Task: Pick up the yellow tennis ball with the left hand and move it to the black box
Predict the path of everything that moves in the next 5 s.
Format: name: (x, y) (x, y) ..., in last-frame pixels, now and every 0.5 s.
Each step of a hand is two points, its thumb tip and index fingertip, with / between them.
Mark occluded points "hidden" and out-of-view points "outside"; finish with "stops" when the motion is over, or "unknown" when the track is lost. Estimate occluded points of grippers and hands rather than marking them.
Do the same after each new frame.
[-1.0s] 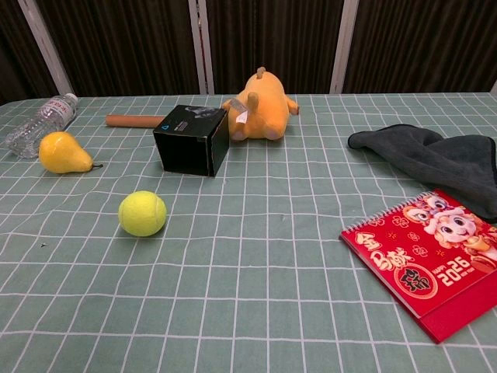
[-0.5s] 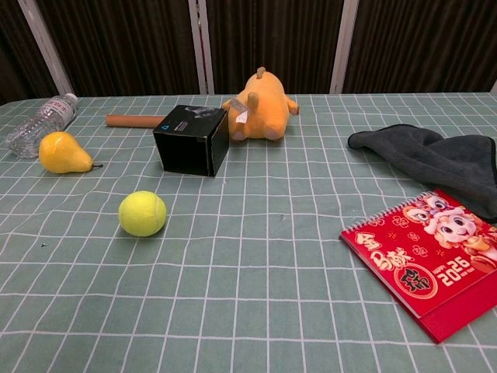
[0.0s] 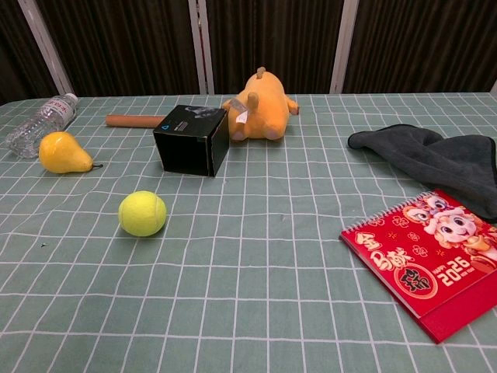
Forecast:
yellow tennis ball: (142, 214) (142, 214) (142, 214) (143, 214) (153, 206) (166, 194) (170, 183) (183, 175) (193, 160) (195, 144) (193, 138)
left robot hand: outside (3, 246)/(15, 223) (79, 260)/(62, 258) (116, 260)/(96, 259) (130, 249)/(113, 247) (140, 241)/(126, 233) (145, 236)/(141, 224) (157, 228)/(162, 210) (165, 212)/(182, 181) (165, 201)/(193, 157) (162, 194)/(190, 145)

